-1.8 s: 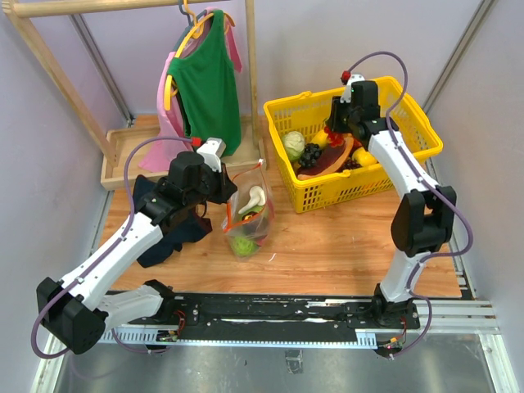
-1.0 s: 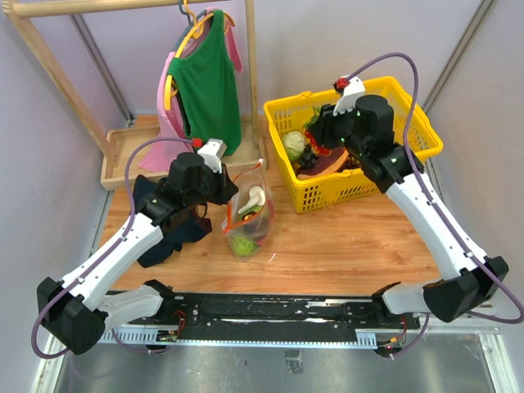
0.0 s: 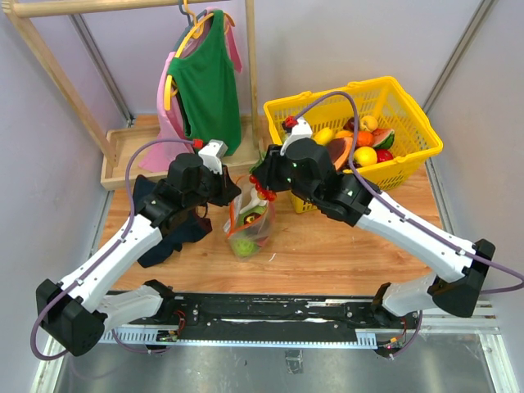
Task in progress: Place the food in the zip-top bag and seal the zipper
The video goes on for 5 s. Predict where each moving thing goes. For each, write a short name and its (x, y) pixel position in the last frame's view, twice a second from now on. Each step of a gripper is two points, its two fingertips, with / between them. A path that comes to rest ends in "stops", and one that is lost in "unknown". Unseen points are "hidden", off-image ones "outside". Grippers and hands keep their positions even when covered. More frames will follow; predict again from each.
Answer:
red cherry tomato bunch with leaves: (262, 183) (256, 198) (259, 208) (260, 205) (261, 203) (259, 201) stops
small orange pumpkin: (363, 139) (363, 139) (363, 139) (363, 139) hidden hidden (363, 139) (361, 140) (362, 136) (364, 123) (346, 123)
robot's right gripper: (254, 172)/(262, 171) (250, 183)/(258, 183) (245, 186)/(259, 185) (250, 185)/(266, 182) (285, 160)/(304, 153) (339, 138)/(363, 136) (353, 135)/(378, 137) (350, 140)/(374, 144) (350, 140)/(370, 143) (359, 121)/(381, 125) (344, 120)/(369, 121)

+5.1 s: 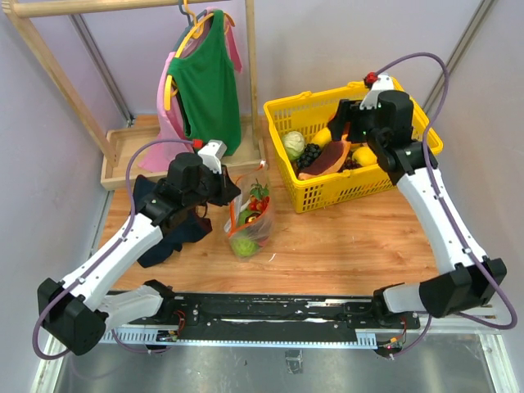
red cherry tomato bunch with leaves: (259, 199) (260, 201) (262, 205) (264, 209) (268, 213) (267, 212) (264, 211) (256, 205) (254, 204) stops
small orange pumpkin: (341, 124) (296, 144) (259, 178) (254, 204) (253, 215) (248, 219) (242, 221) (236, 219) stops
robot's left gripper: (240, 190)/(240, 190) (241, 191)/(241, 191) (243, 191)/(243, 191) (246, 194)/(246, 194) (243, 191)/(243, 191) (241, 191)/(241, 191) (236, 189)/(236, 189) (229, 188)/(229, 188) stops
robot's right gripper: (331, 124)/(356, 122) (290, 154)/(312, 141) (250, 193)/(266, 173) (252, 211)/(267, 191) (248, 221)/(262, 199) (244, 219)/(262, 195) (258, 199)/(280, 175) (308, 155)/(339, 144) (352, 135)/(384, 133) (370, 136)/(397, 140) (348, 125)/(371, 127)

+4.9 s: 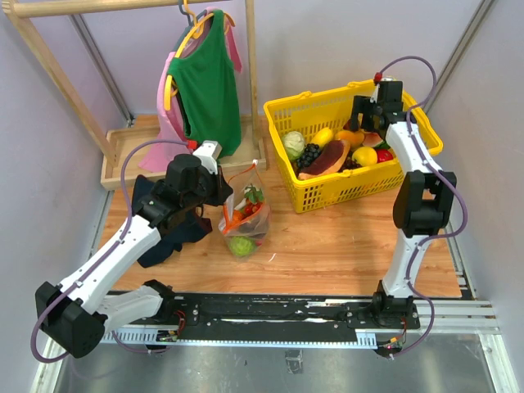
red cherry tomato bunch with leaves: (252, 202) (253, 202) (253, 202) (253, 202) (256, 204) (260, 206) stops
dark purple plum: (352, 124) (351, 126) (350, 127) (353, 123) (357, 116) (324, 132) (301, 156) (277, 181) (254, 206) (251, 209) (251, 210)
robot's right gripper: (352, 124)/(376, 127) (342, 127)/(363, 130) (341, 127)/(355, 129) (347, 122)/(361, 123) (355, 109)/(371, 110) (314, 130)/(331, 124) (260, 184)/(272, 169) (243, 204)/(253, 188) (240, 199)/(256, 177) (260, 195)/(280, 179) (270, 204)/(274, 201)

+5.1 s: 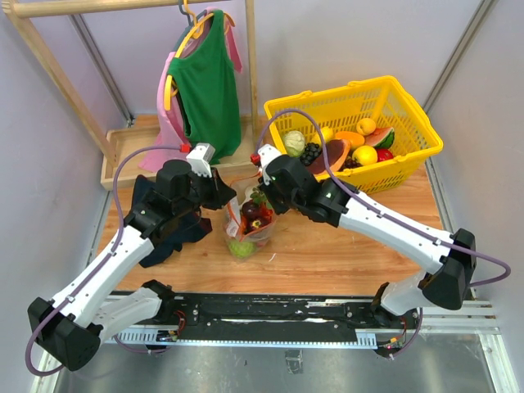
clear zip-top bag with orange zipper: (250, 216) (246, 221) (243, 225) (242, 226) (245, 227) (267, 222) (290, 231) stops
red cherry tomato bunch with leaves: (261, 208) (256, 212) (251, 215) (251, 216) (253, 216) (271, 204) (289, 214) (292, 219) stops
small orange pumpkin: (238, 224) (230, 231) (224, 236) (225, 235) (233, 234) (263, 236) (290, 248) stops
dark purple plum: (250, 210) (247, 216) (245, 221) (244, 221) hidden hidden hidden hidden hidden hidden hidden
robot's left gripper: (235, 192)/(235, 192) (242, 195)/(242, 195) (239, 204)/(239, 204) (238, 202)/(238, 202) (238, 194)/(239, 194) (224, 181)/(240, 179) (227, 184)/(247, 185) (251, 198)/(266, 200) (256, 195)/(268, 200) (253, 177)/(263, 189) (262, 171)/(266, 191)
robot's right gripper: (269, 198)/(270, 197) (263, 175)/(263, 175) (260, 206)/(276, 192) (240, 241)/(254, 226) (254, 227)/(254, 227) (280, 212)/(280, 211) (296, 219)/(296, 219) stops

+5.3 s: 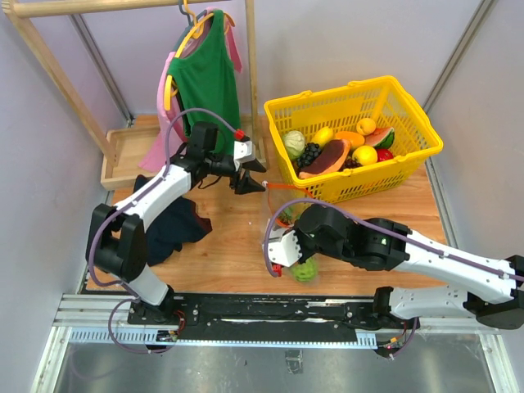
clear zip-top bag with orange zipper: (292, 231) (291, 230) (288, 225) (285, 218) (276, 227) (267, 223) (263, 224) (261, 225) (262, 226) (265, 229) (267, 233)
red cherry tomato bunch with leaves: (291, 219) (289, 218) (285, 215) (278, 206) (271, 213) (262, 213) (258, 214) (257, 216) (258, 217) (260, 220) (262, 224)
small orange pumpkin: (292, 251) (292, 250) (293, 243) (294, 231) (294, 240) (284, 239) (278, 238) (277, 238) (277, 239) (281, 242) (285, 246)
dark purple plum: hidden hidden hidden (297, 209) (287, 215) (276, 215) hidden (271, 215) (270, 217) (273, 221) (275, 226)
robot's left gripper: (265, 173)/(265, 189) (269, 188)/(266, 199) (270, 190)/(270, 190) (254, 191)/(254, 191) (238, 206)/(238, 206) (235, 204)/(235, 204) (232, 203)/(232, 203) (232, 204)/(232, 204) (234, 205)/(234, 205) (239, 202)/(242, 211) (247, 208)/(249, 218)
robot's right gripper: (296, 222)/(295, 222) (295, 223)/(295, 222) (295, 223)/(295, 222) (307, 221)/(307, 220) (315, 220)/(314, 219) (296, 231)/(296, 202) (245, 229)/(245, 191) (237, 210)/(240, 183) (242, 204)/(242, 199) (253, 208)/(253, 207) (253, 211)/(254, 210)

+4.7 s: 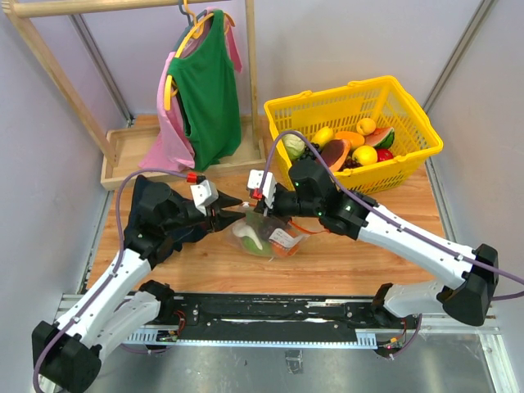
clear zip-top bag with orange zipper: (267, 231) (267, 234) (266, 236) (265, 237) (265, 237) (264, 237) (263, 235) (263, 229) (263, 222) (260, 216) (260, 213)
red cherry tomato bunch with leaves: (262, 222) (262, 226) (261, 228) (260, 228) (260, 228) (259, 228) (257, 226) (256, 220) (255, 213) (250, 207) (248, 204)
small orange pumpkin: (284, 244) (285, 246) (285, 247) (285, 247) (284, 247) (284, 247) (282, 246) (278, 242) (274, 238) (269, 232) (269, 229)
dark purple plum: (275, 223) (275, 227) (274, 229) (273, 229) (273, 229) (272, 229) (269, 227) (269, 222) (269, 216) (269, 209) (269, 205)
robot's left gripper: (242, 203)/(246, 214) (248, 211)/(249, 218) (250, 219)/(250, 219) (250, 220)/(250, 220) (250, 220)/(250, 220) (250, 219)/(250, 219) (247, 215)/(247, 215) (241, 202)/(241, 202) (233, 194)/(233, 194) (223, 188)/(223, 188) (223, 188)/(223, 188)
robot's right gripper: (254, 210)/(254, 209) (252, 214)/(252, 213) (245, 218)/(245, 211) (241, 218)/(241, 213) (242, 216)/(242, 213) (254, 215)/(254, 213) (267, 214)/(267, 212) (278, 212)/(279, 209) (289, 211)/(290, 209) (303, 211)/(304, 209) (307, 206)/(309, 204)

